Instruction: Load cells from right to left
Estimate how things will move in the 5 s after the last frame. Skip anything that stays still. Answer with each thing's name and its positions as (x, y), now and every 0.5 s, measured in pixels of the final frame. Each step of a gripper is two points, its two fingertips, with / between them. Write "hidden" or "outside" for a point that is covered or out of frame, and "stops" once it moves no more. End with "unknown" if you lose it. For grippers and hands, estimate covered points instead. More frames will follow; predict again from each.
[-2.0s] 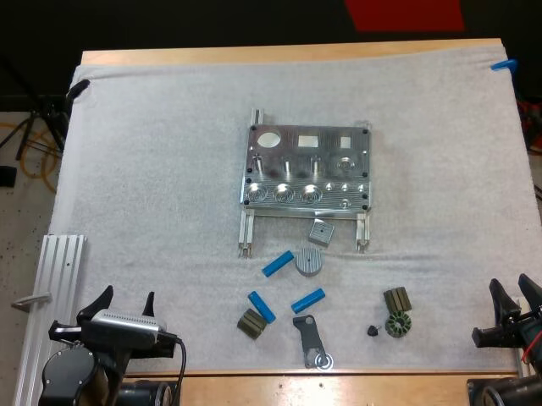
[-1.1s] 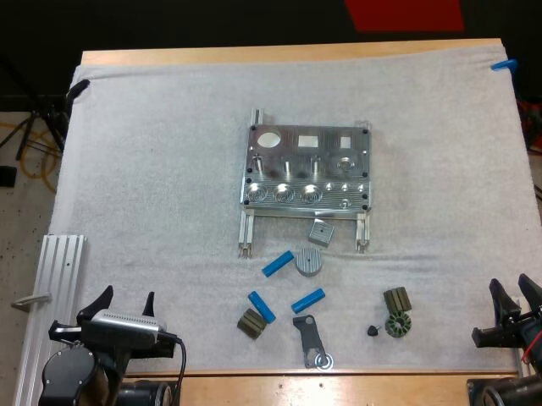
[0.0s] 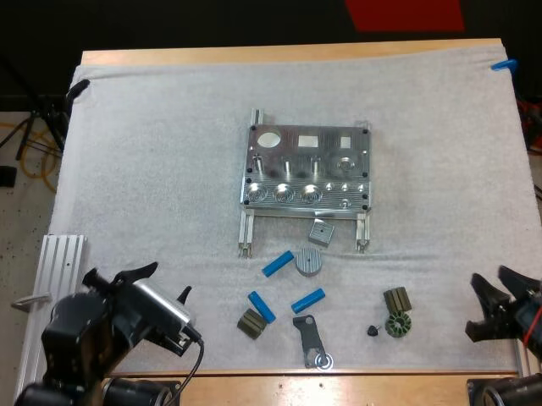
blue cylindrical battery cell: (278, 263) (278, 263) (278, 263) (278, 263) (278, 263) (278, 263) (279, 262) (281, 259) (274, 260) (273, 270) (276, 279)
robot's left gripper: (156, 266)/(189, 286) (199, 248)/(224, 276) (233, 226)/(255, 255) (257, 233)/(275, 259) (270, 255)/(286, 280) (273, 253)/(290, 276) (277, 263)/(285, 273) (281, 254)/(288, 262) (267, 250)/(274, 260) (262, 263)/(268, 276) (267, 277)/(272, 291)
robot's right gripper: (474, 281)/(502, 268) (434, 263)/(454, 247) (413, 259)/(433, 242) (410, 251)/(430, 234) (409, 250)/(429, 233) (409, 250)/(429, 233) (409, 249)/(429, 232) (409, 248)/(429, 231) (407, 251)/(426, 233) (391, 268)/(406, 250) (346, 299)/(356, 278)

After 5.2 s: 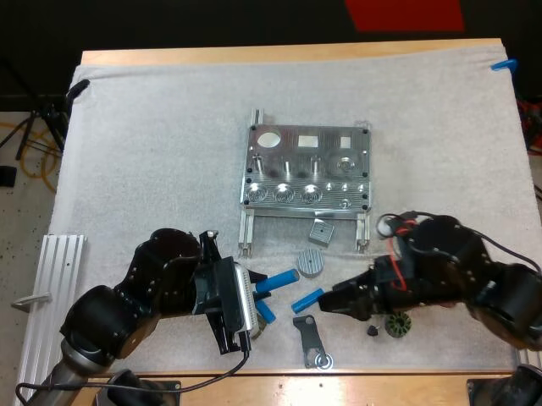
blue cylindrical battery cell: (277, 281) (277, 283) (276, 286) (274, 289) (278, 288) (279, 287) (291, 284) (306, 280) (345, 246) (352, 228) (364, 202)
robot's left gripper: (268, 277)/(272, 291) (269, 279)/(273, 293) (269, 280)/(273, 295) (269, 282)/(273, 297) (271, 282)/(275, 296) (271, 281)/(275, 295) (269, 273)/(277, 301) (238, 243)/(260, 279) (206, 246)/(240, 268) (191, 261)/(225, 282) (190, 260)/(224, 282)
robot's right gripper: (324, 301)/(335, 283) (298, 284)/(309, 269) (290, 284)/(301, 271) (289, 284)/(300, 271) (285, 284)/(296, 273) (287, 279)/(291, 274) (287, 281)/(291, 274) (307, 277)/(313, 268) (341, 249)/(347, 236) (345, 232)/(350, 219) (361, 204)/(367, 191)

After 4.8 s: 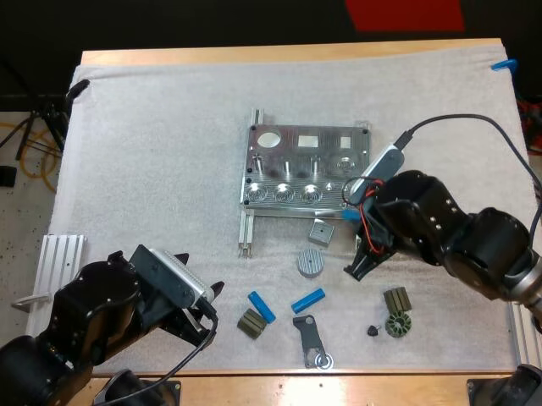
blue cylindrical battery cell: (360, 217) (371, 180) hidden hidden hidden hidden hidden hidden hidden hidden hidden
robot's right gripper: (355, 220)/(361, 206) (361, 185)/(366, 172) (356, 190)/(360, 178) (365, 177)/(370, 166) (357, 178)/(362, 167) (359, 175)/(364, 164) (360, 179)/(366, 169) (361, 180)/(366, 170) (361, 180)/(367, 170) (353, 179)/(367, 156) (365, 159)/(382, 135)

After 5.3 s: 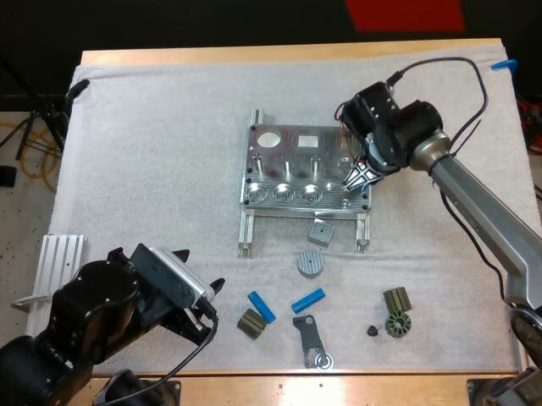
robot's left gripper: (190, 257)/(225, 279) (190, 257)/(225, 279) (190, 257)/(225, 279) (190, 257)/(225, 279) (191, 255)/(225, 281) (192, 251)/(223, 285) (210, 259)/(230, 301) (223, 273)/(229, 316) (246, 280)/(234, 316) (262, 268)/(246, 299) (269, 268)/(253, 298)
robot's right gripper: (374, 168)/(390, 144) (372, 170)/(388, 147) (367, 171)/(383, 148) (369, 177)/(385, 153) (363, 176)/(383, 154) (372, 217)/(392, 194) (367, 244)/(382, 221) (379, 282)/(391, 258) stops

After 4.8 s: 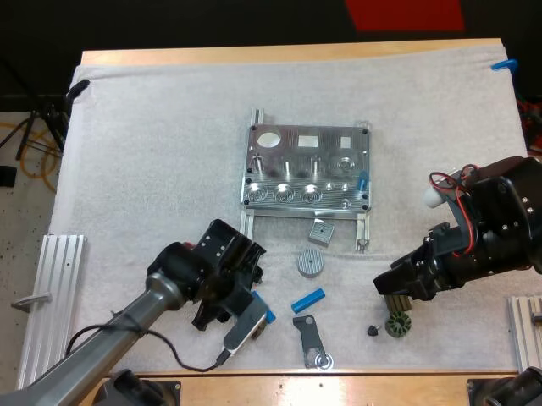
blue cylindrical battery cell: (262, 307) (262, 307) (262, 307) hidden hidden hidden (269, 276) (275, 273) (283, 274) stops
robot's left gripper: (265, 271)/(249, 302) (272, 270)/(256, 299) (274, 271)/(258, 300) (272, 278)/(259, 301) (264, 285)/(259, 296) (264, 275)/(262, 287) (264, 261)/(265, 273) (263, 260)/(266, 273) (277, 261)/(280, 275) stops
robot's right gripper: (379, 285)/(391, 261) (379, 284)/(391, 261) (379, 284)/(391, 261) (379, 285)/(391, 261) (378, 283)/(390, 259) (375, 264)/(388, 239) (366, 245)/(381, 221) (352, 248)/(367, 230) (314, 268)/(330, 250) (299, 263)/(318, 247) (283, 278)/(302, 262)

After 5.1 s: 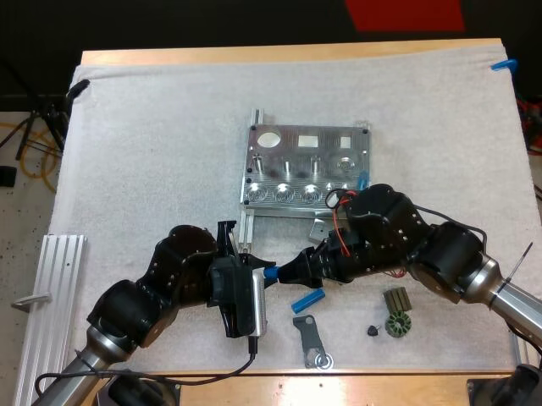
blue cylindrical battery cell: (284, 272) (284, 272) (284, 272) (284, 273) (288, 273) (304, 270) (320, 266) (330, 263) (334, 241) hidden hidden
robot's left gripper: (278, 260)/(280, 275) (278, 260)/(280, 275) (278, 260)/(280, 275) (278, 260)/(280, 275) (283, 262)/(288, 286) (273, 251)/(284, 287) (240, 250)/(265, 274) (204, 251)/(235, 265) (189, 261)/(221, 275) stops
robot's right gripper: (283, 276)/(302, 259) (282, 275)/(301, 260) (287, 271)/(297, 263) (289, 270)/(296, 264) (289, 271)/(296, 265) (303, 268)/(310, 259) (323, 263)/(330, 253) (329, 267)/(335, 257) (328, 240)/(335, 228) (335, 220)/(340, 207) (355, 181)/(361, 168)

